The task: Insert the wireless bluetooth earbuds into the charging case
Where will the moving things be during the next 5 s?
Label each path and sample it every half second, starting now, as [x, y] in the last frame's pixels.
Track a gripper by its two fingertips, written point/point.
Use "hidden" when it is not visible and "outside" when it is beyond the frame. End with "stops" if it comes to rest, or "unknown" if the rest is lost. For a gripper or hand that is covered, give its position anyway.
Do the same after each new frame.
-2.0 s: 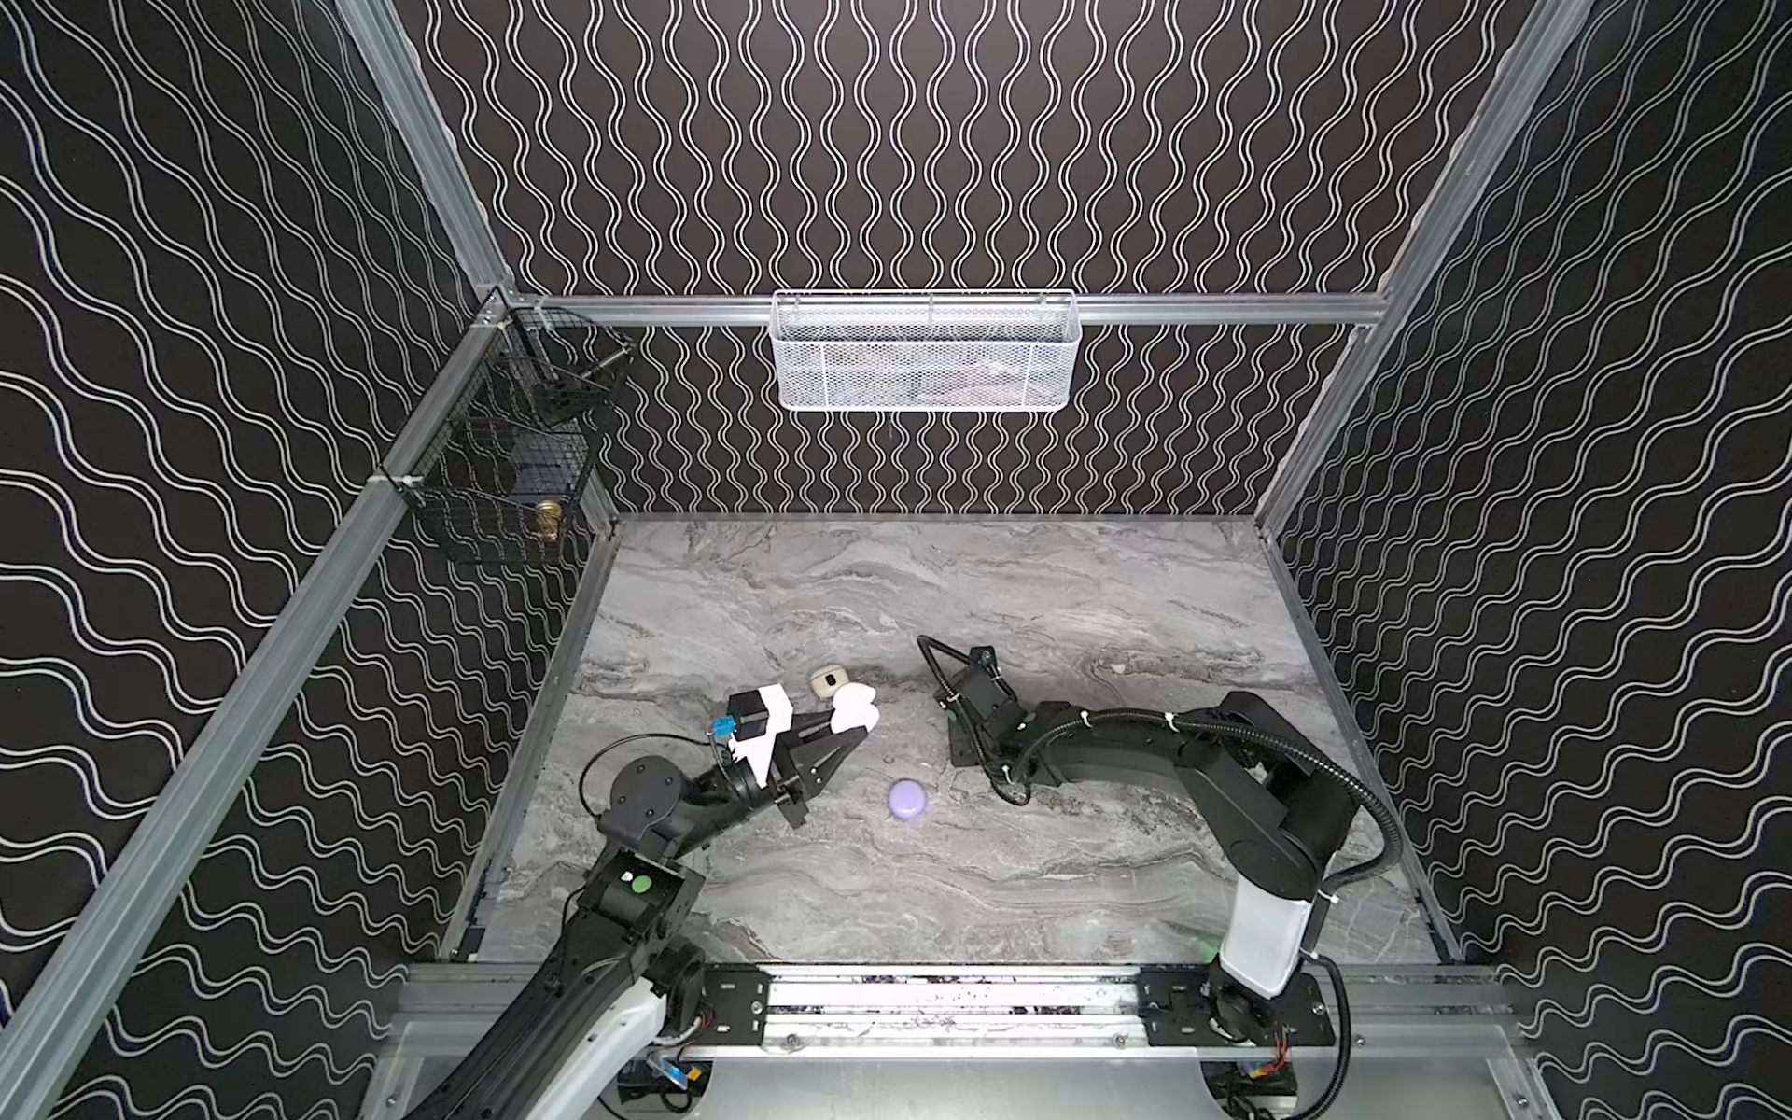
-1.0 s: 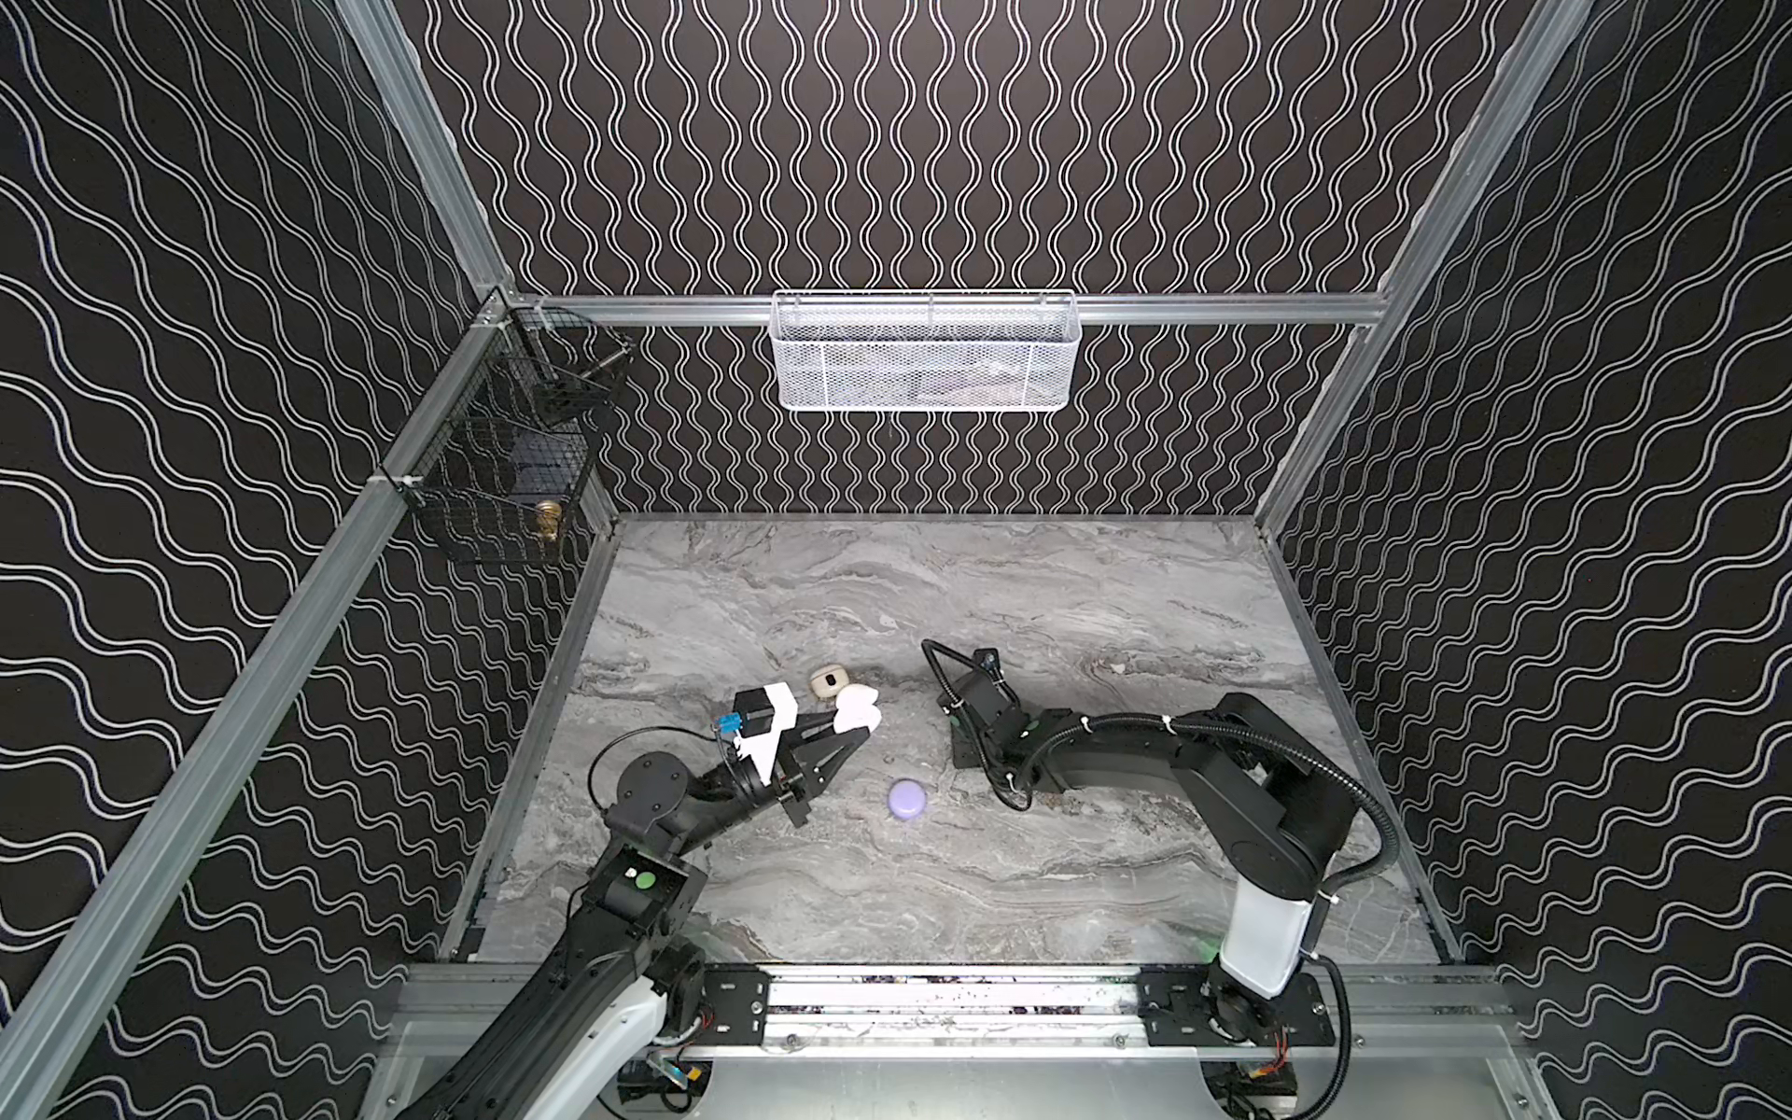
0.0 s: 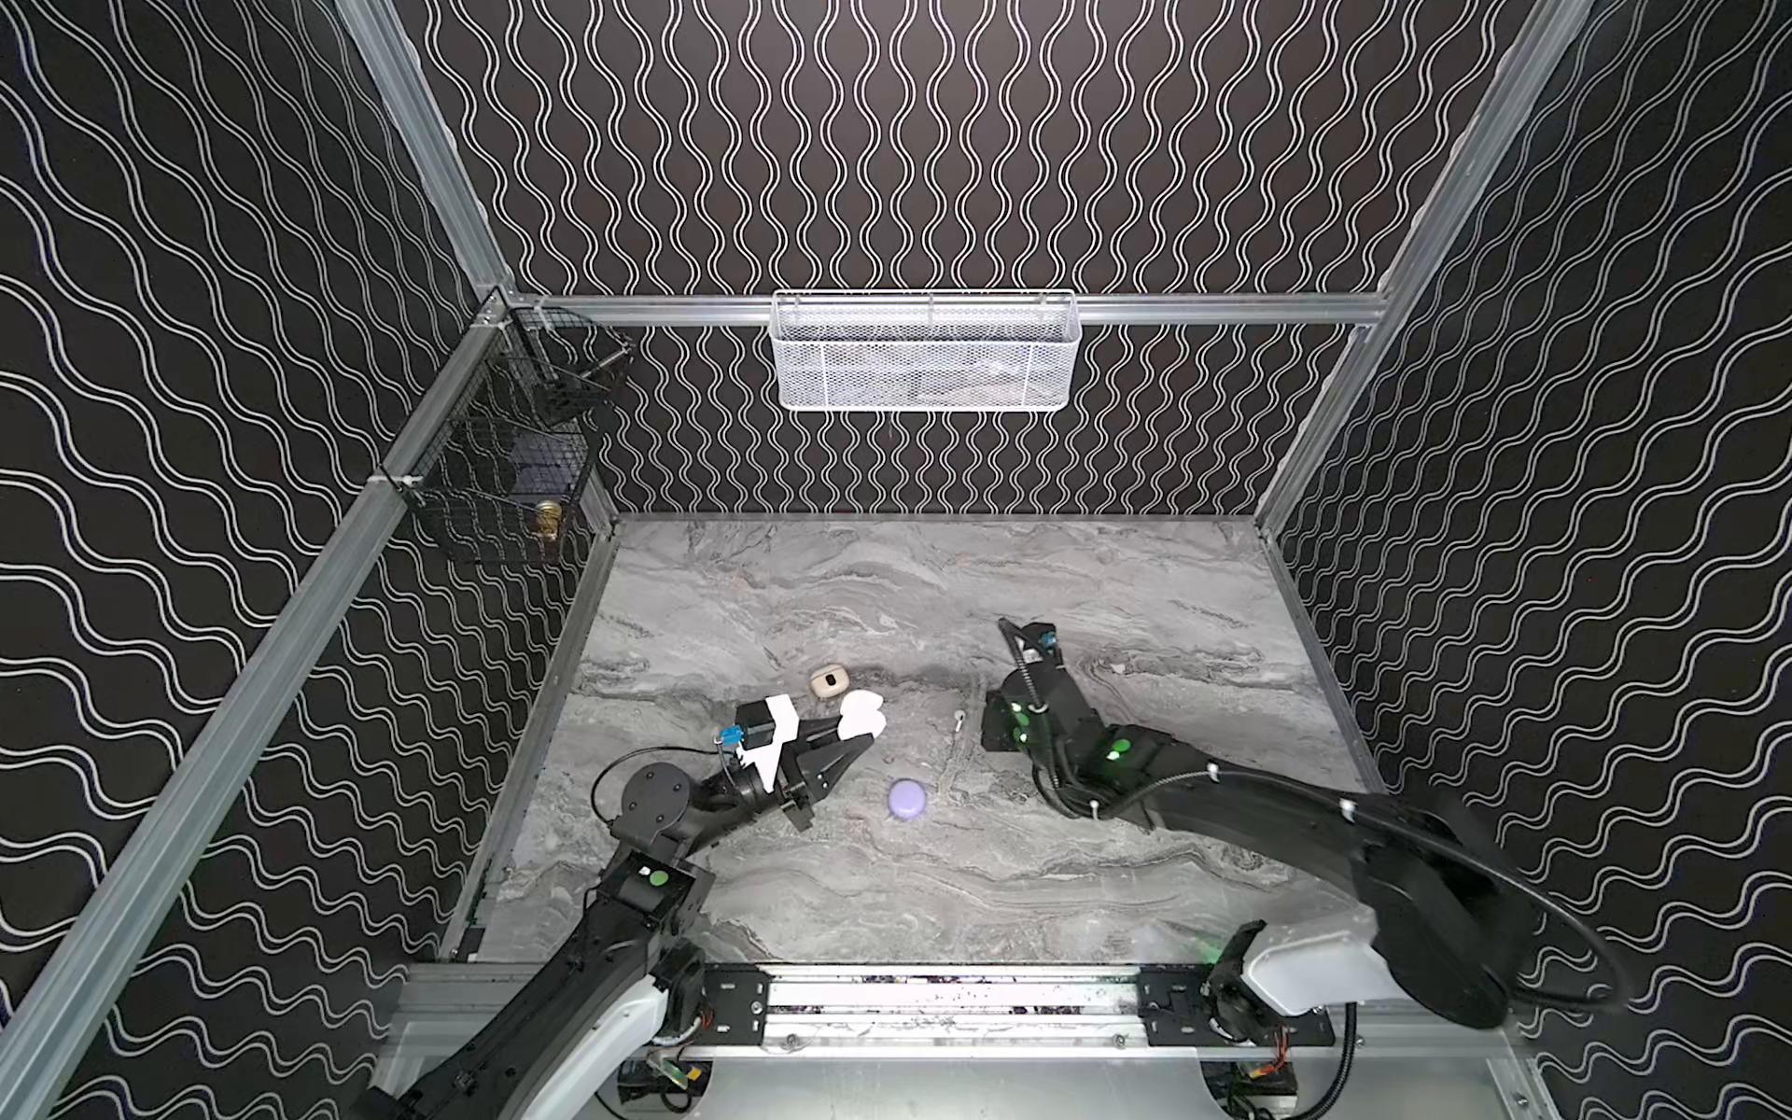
white charging case: [860, 714] [858, 748] [843, 732] [822, 689] [814, 682] [809, 691] [806, 698] stops
robot's left gripper: [862, 721]/[868, 733] [862, 764]/[866, 779] [850, 758]/[855, 774] [826, 697]/[833, 706] [815, 692]/[824, 699] [811, 701]/[820, 709] stops
robot's right gripper: [988, 696]/[995, 696] [948, 686]/[951, 684] [921, 711]/[924, 706] [1031, 633]/[1044, 635] [1032, 721]/[1053, 724] [1070, 978]/[1112, 972] [1086, 1010]/[1133, 1006] [1089, 1019]/[1123, 1017] [1086, 1019]/[1108, 1018] [1089, 1018]/[1102, 1018] [1057, 956]/[1070, 955]

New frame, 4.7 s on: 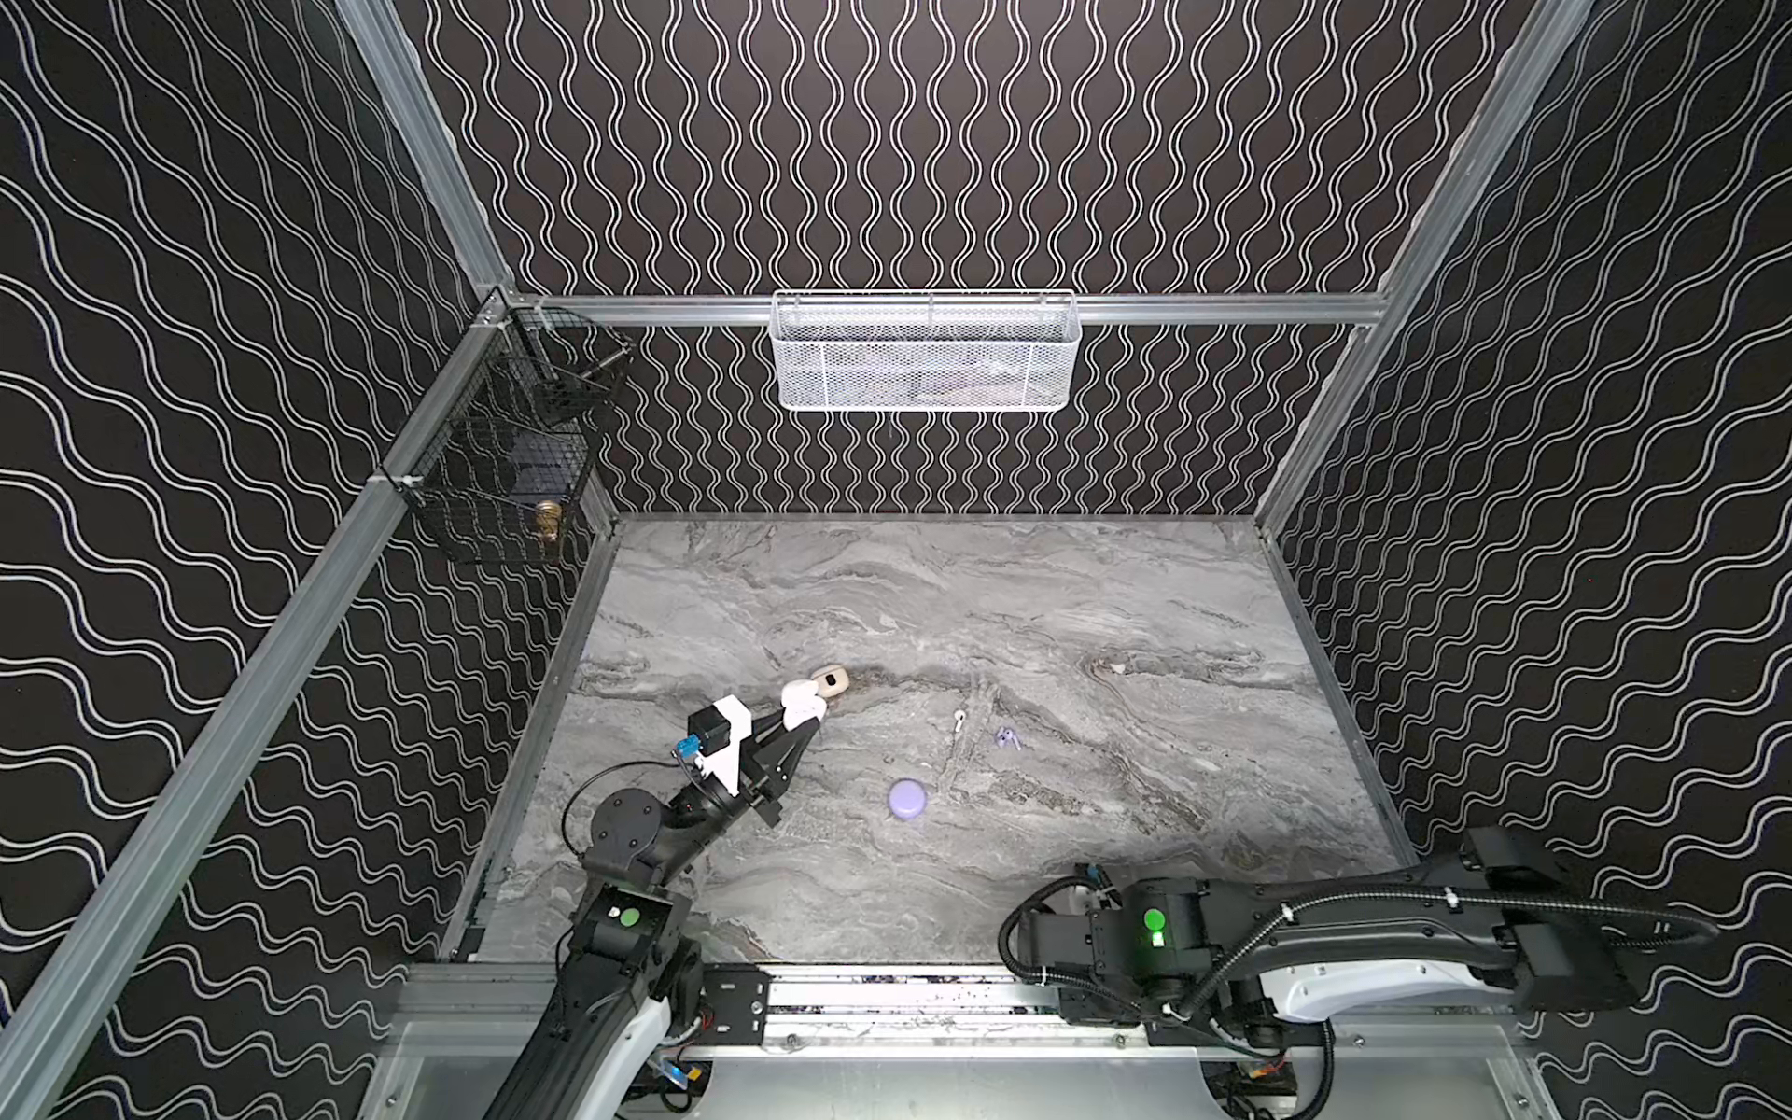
white charging case: [801, 703] [803, 705] [807, 707] [823, 719] [830, 738] stops
white earbud: hidden hidden hidden hidden [961, 712] [908, 731] [867, 736] [843, 722] stops
robot's left gripper: [804, 710]/[813, 718] [805, 711]/[814, 720] [808, 715]/[816, 723] [827, 724]/[834, 735] [834, 753]/[839, 766] stops
robot's right gripper: [1077, 1006]/[1090, 1005] [1028, 900]/[1040, 900] [937, 774]/[946, 775] [952, 711]/[961, 709] [964, 715]/[972, 709] [901, 752]/[907, 741] [859, 752]/[865, 739] [840, 728]/[846, 717] stops

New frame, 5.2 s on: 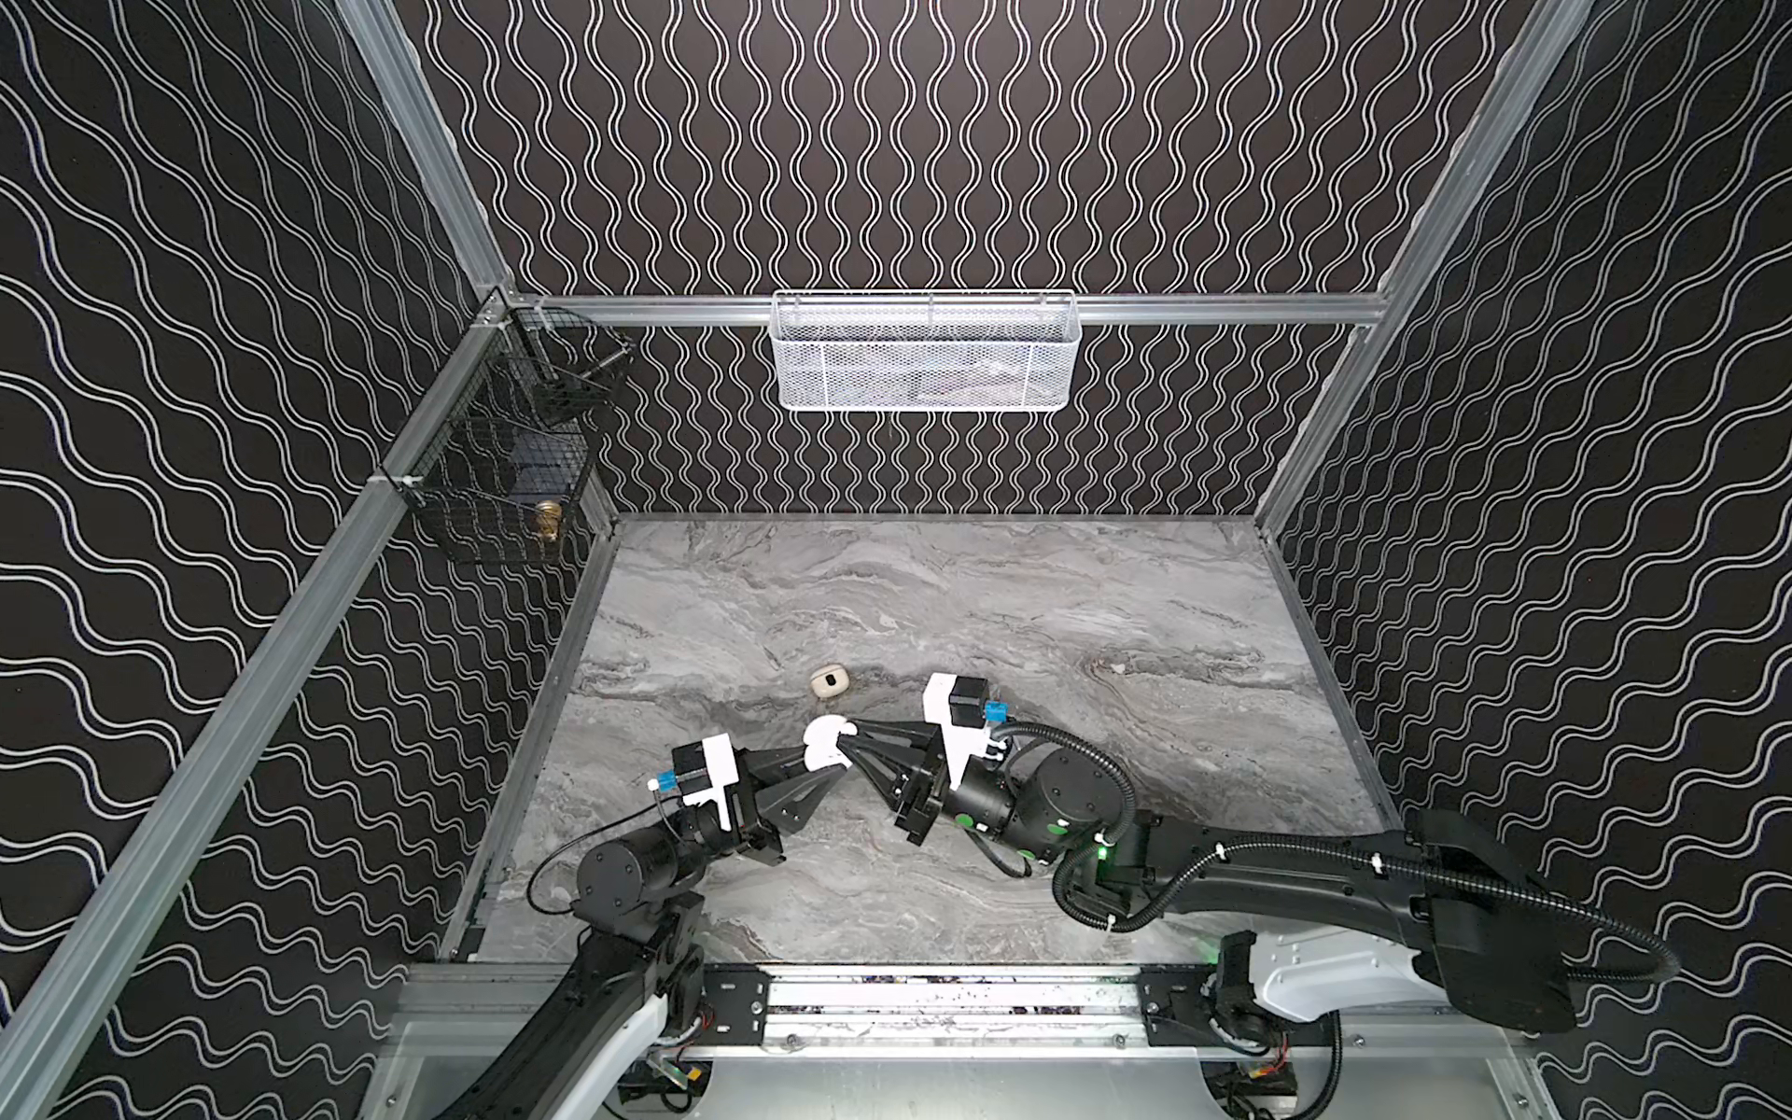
white earbud: [846, 731] [846, 737] [846, 742] [848, 751] [848, 758] [853, 774] [850, 769] [847, 761] hidden [843, 770] [843, 768]
robot's right gripper: [842, 739]/[847, 728] [835, 742]/[840, 732] [842, 752]/[846, 741] [843, 763]/[849, 750] [841, 770]/[846, 757] [839, 789]/[847, 763] [834, 787]/[846, 758] [828, 773]/[840, 751] [817, 768]/[829, 751] [829, 782]/[848, 755] [848, 792]/[876, 756]

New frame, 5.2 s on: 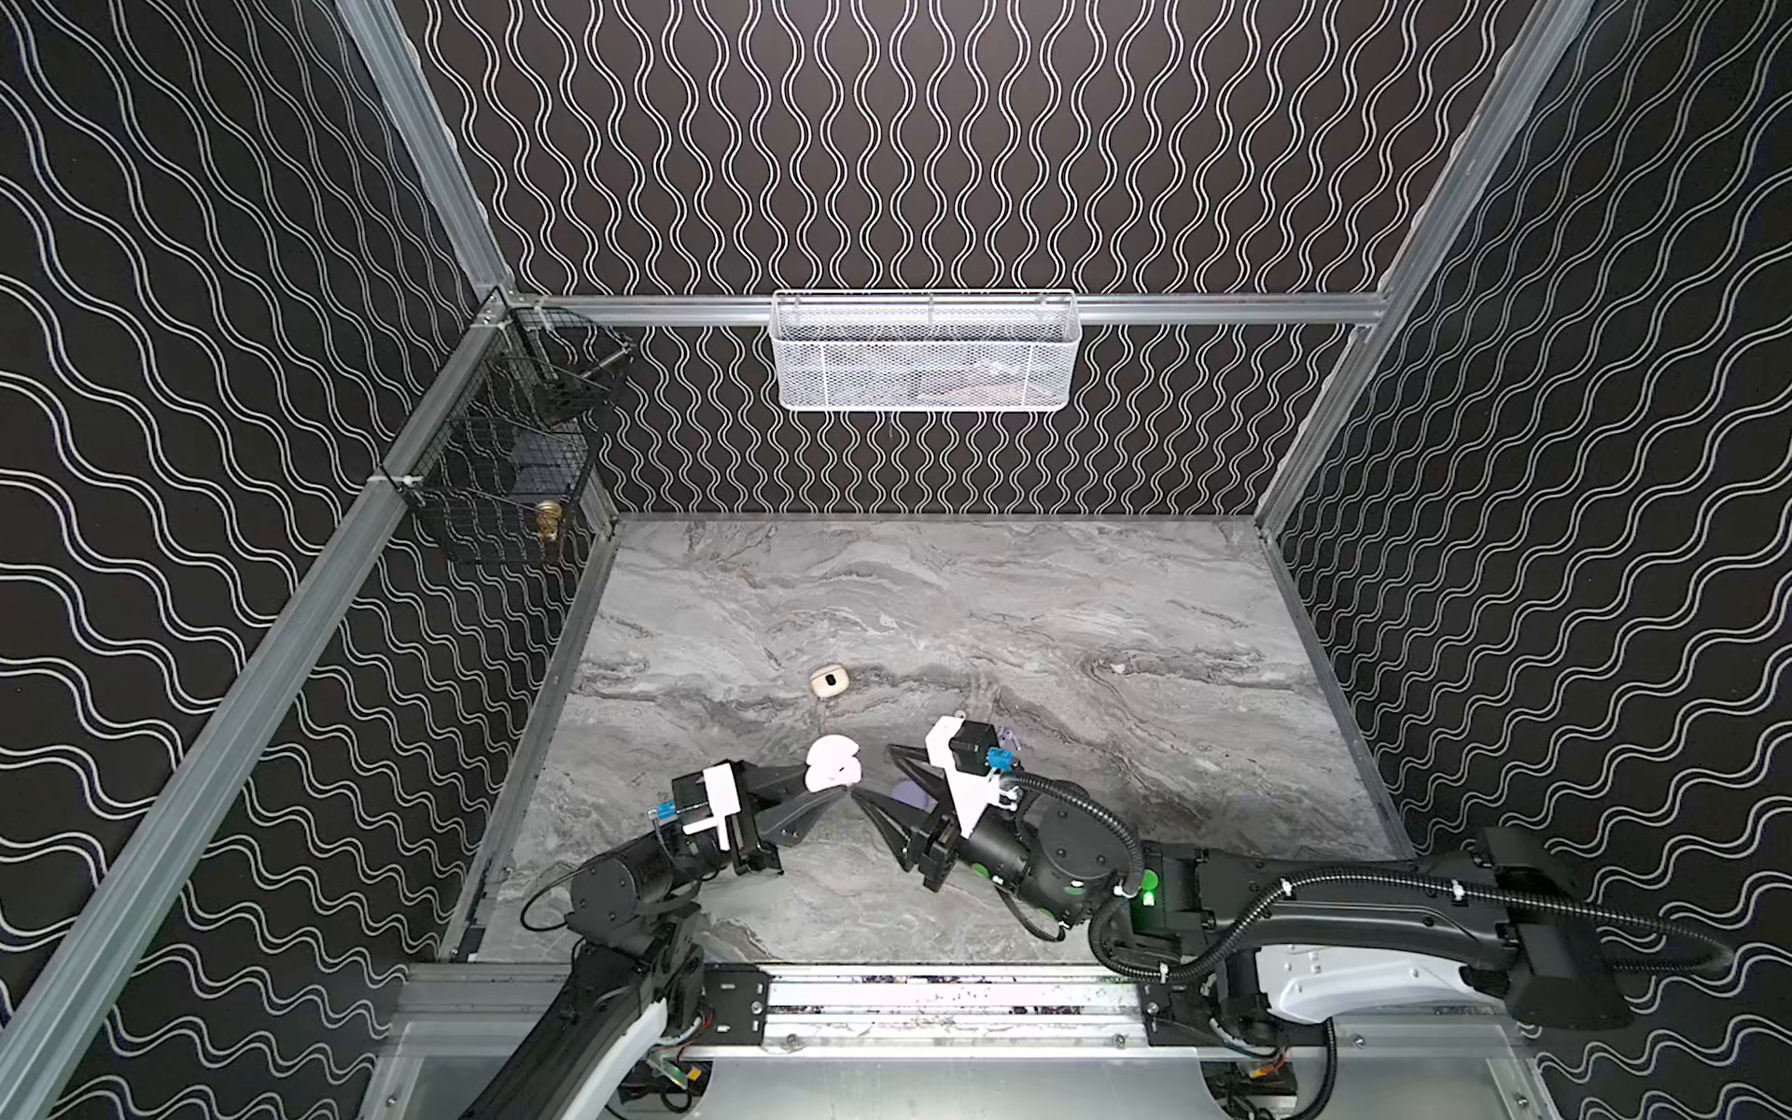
robot's right gripper: [856, 790]/[886, 751] [856, 777]/[878, 749] [889, 751]/[915, 727] [965, 683]/[997, 682] [943, 690]/[978, 688] [944, 701]/[977, 698] [943, 709]/[969, 705] [943, 714]/[966, 712] [935, 715]/[952, 713] stops

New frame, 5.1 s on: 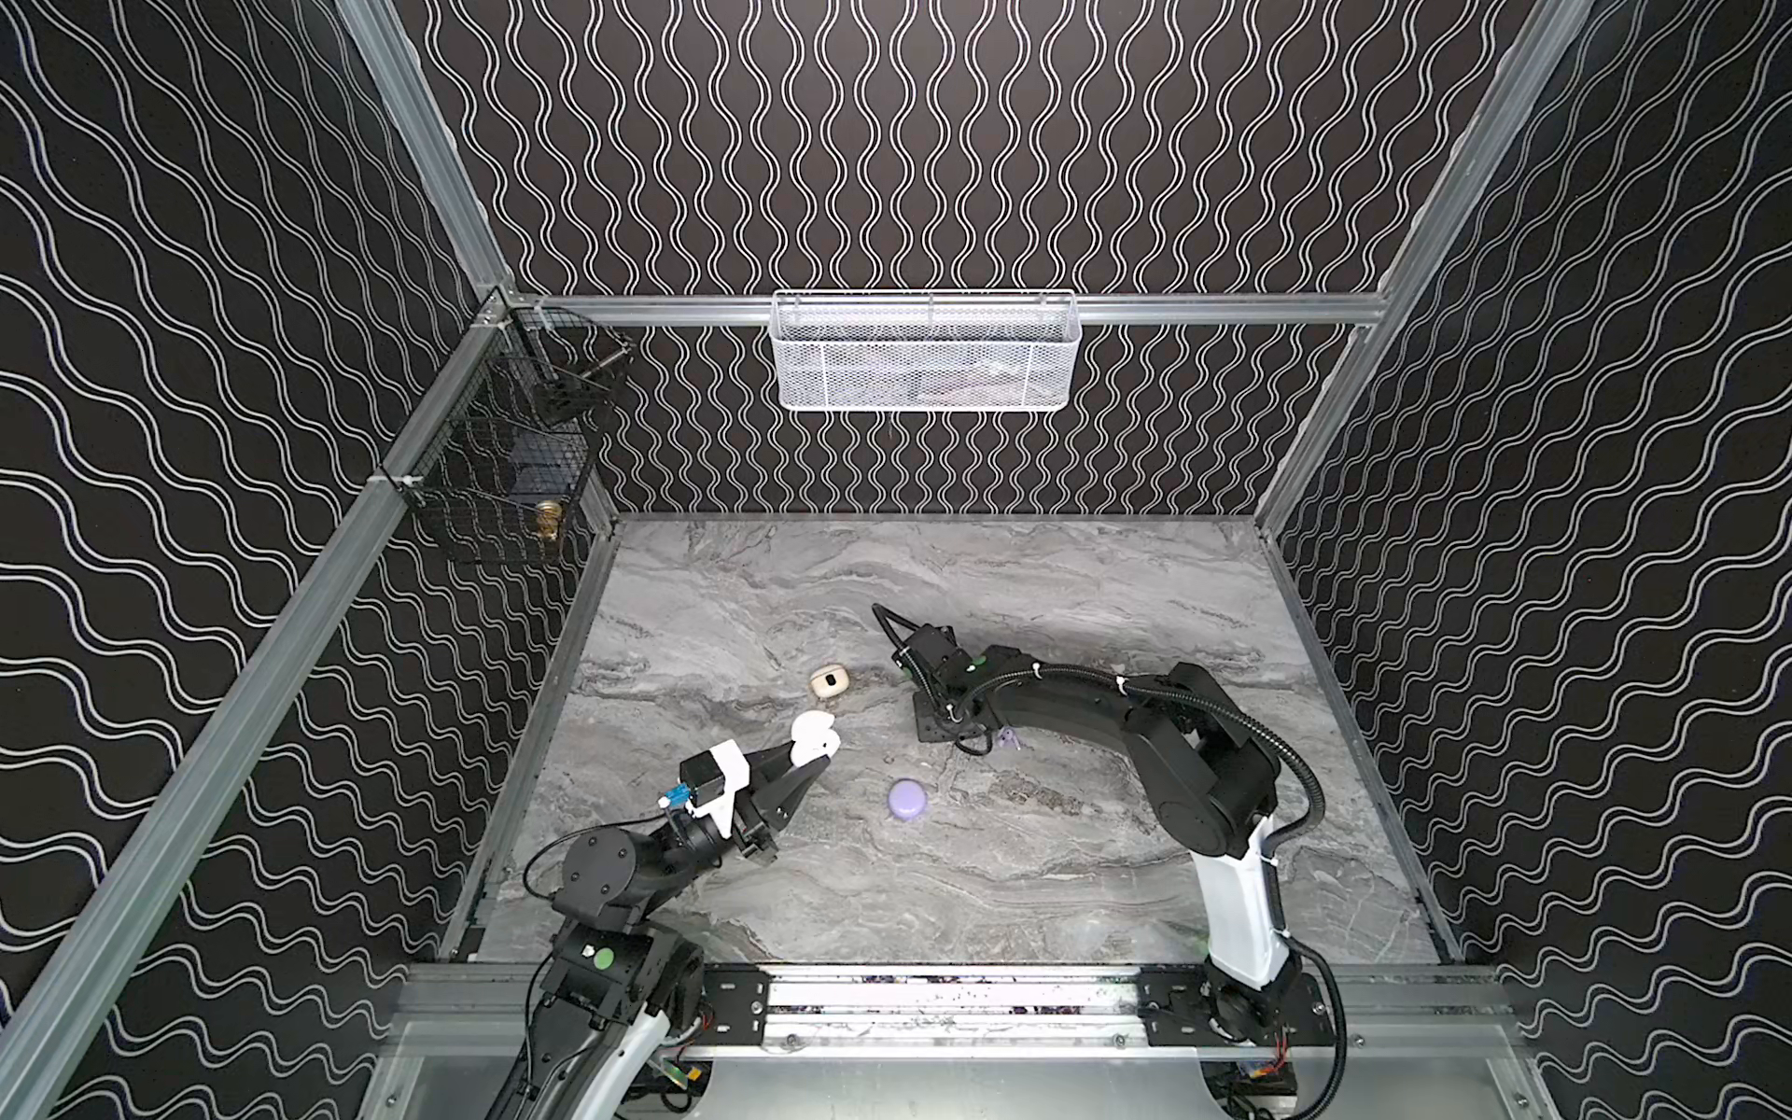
robot's right gripper: [939, 722]/[953, 720] [943, 719]/[954, 717] [951, 702]/[959, 701] [892, 697]/[902, 692] [834, 753]/[843, 744] [822, 747]/[833, 739] stops

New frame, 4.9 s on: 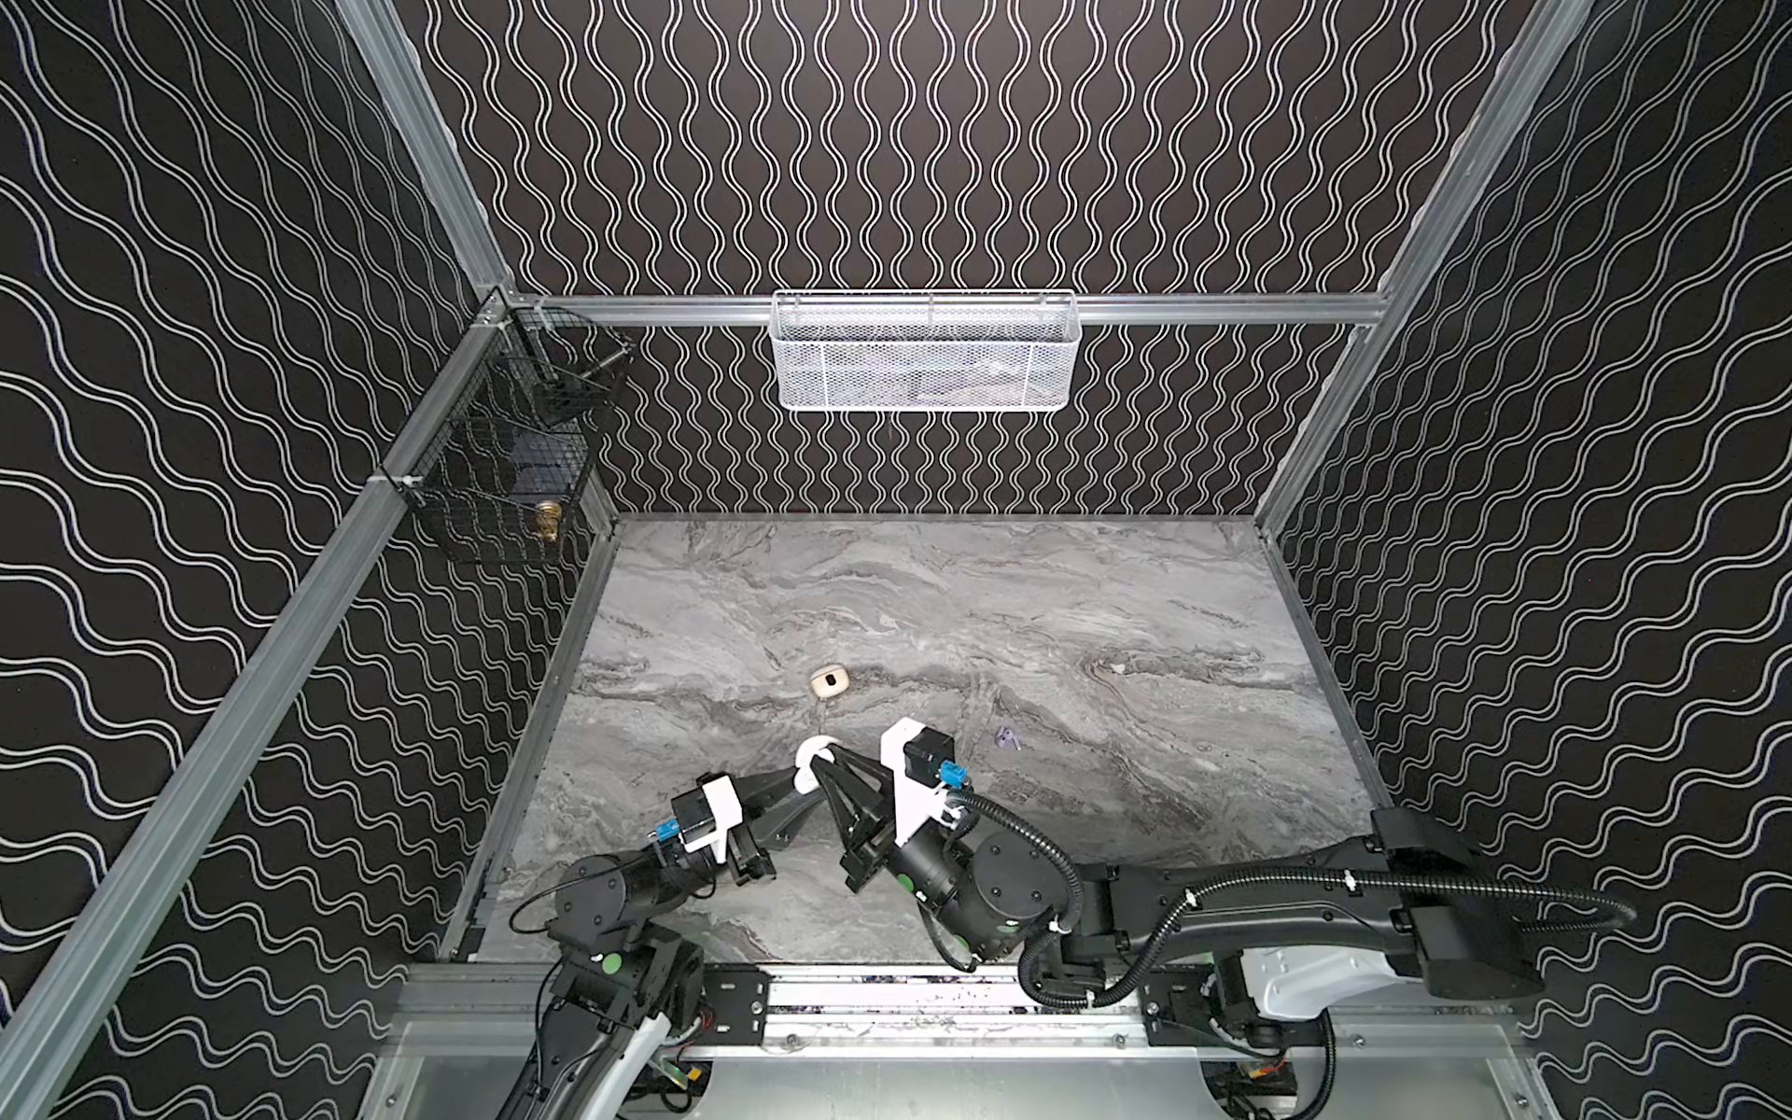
white charging case: [815, 762] [815, 763] [815, 764] [816, 761] [817, 759] [826, 760] [830, 755] [824, 740] [807, 710] [788, 701] [784, 684]
robot's left gripper: [823, 768]/[829, 782] [822, 768]/[829, 783] [822, 771]/[829, 785] [823, 771]/[830, 785] [820, 767]/[827, 781] [836, 766]/[842, 781] [835, 768]/[840, 784] [833, 754]/[839, 768] [803, 696]/[812, 697] [785, 712]/[793, 709] [786, 697]/[794, 693]
robot's right gripper: [818, 759]/[827, 751] [810, 759]/[820, 750] [817, 764]/[827, 756] [816, 770]/[829, 759] [849, 765]/[874, 743] [912, 655]/[934, 646] [845, 727]/[855, 707] [855, 747]/[860, 723] [961, 685]/[988, 672] [988, 704]/[1028, 693] [939, 744]/[986, 716]

